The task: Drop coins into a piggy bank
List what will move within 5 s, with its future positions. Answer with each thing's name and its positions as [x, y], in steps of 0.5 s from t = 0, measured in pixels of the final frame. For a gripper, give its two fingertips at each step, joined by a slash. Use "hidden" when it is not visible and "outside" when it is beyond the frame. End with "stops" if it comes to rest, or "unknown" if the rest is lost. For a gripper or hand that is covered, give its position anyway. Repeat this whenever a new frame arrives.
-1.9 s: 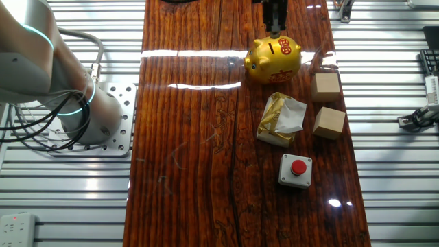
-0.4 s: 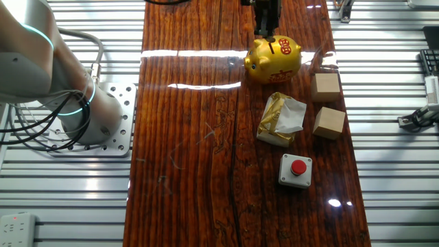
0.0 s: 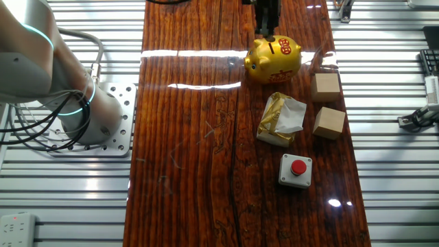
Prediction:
small silver coin: [269, 38] [270, 35] [269, 34] [268, 34] [268, 34] [268, 34] [268, 34] [268, 35] [269, 33] [270, 30] [272, 27]
gripper: [269, 37]/[269, 37] [269, 36]/[269, 36] [269, 36]/[269, 36] [269, 36]/[269, 36] [268, 36]/[269, 36] [268, 36]/[269, 36] [268, 37]/[269, 37] [267, 37]/[267, 37] [268, 36]/[269, 36] [273, 31]/[273, 31] [273, 29]/[274, 29]

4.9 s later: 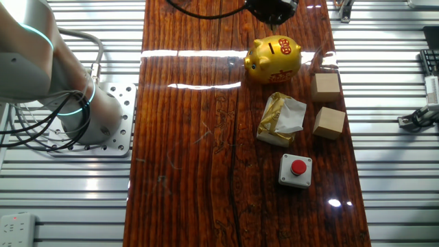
small silver coin: [272, 27] [272, 27] [271, 29] [269, 32] [268, 34] [268, 34] [269, 35] [270, 36] stops
gripper: [273, 28]/[274, 29] [273, 28]/[273, 28] [271, 33]/[271, 33] [268, 37]/[268, 37] [268, 37]/[268, 37] [269, 37]/[269, 37] [269, 37]/[269, 37] [272, 39]/[272, 39] stops

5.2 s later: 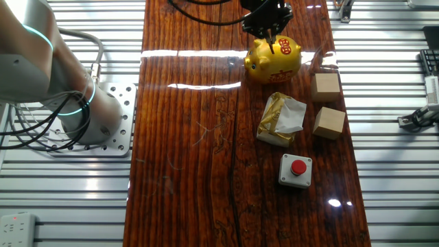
gripper: [272, 42]/[272, 42] [271, 43]/[271, 43] [271, 44]/[271, 44] [271, 44]/[271, 44] [270, 45]/[271, 45] [270, 45]/[270, 45] [270, 46]/[270, 46] [272, 48]/[272, 48] [270, 47]/[272, 47] [266, 49]/[280, 46] [264, 37]/[272, 37]

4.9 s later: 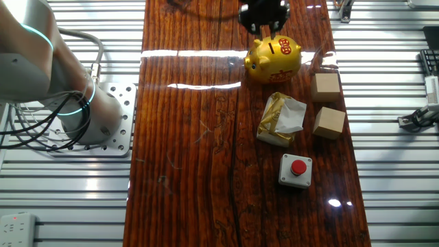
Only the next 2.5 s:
gripper: [263, 40]/[273, 39] [262, 32]/[269, 33] [255, 34]/[262, 39] [251, 36]/[254, 43] [248, 38]/[249, 45] [248, 38]/[247, 45]

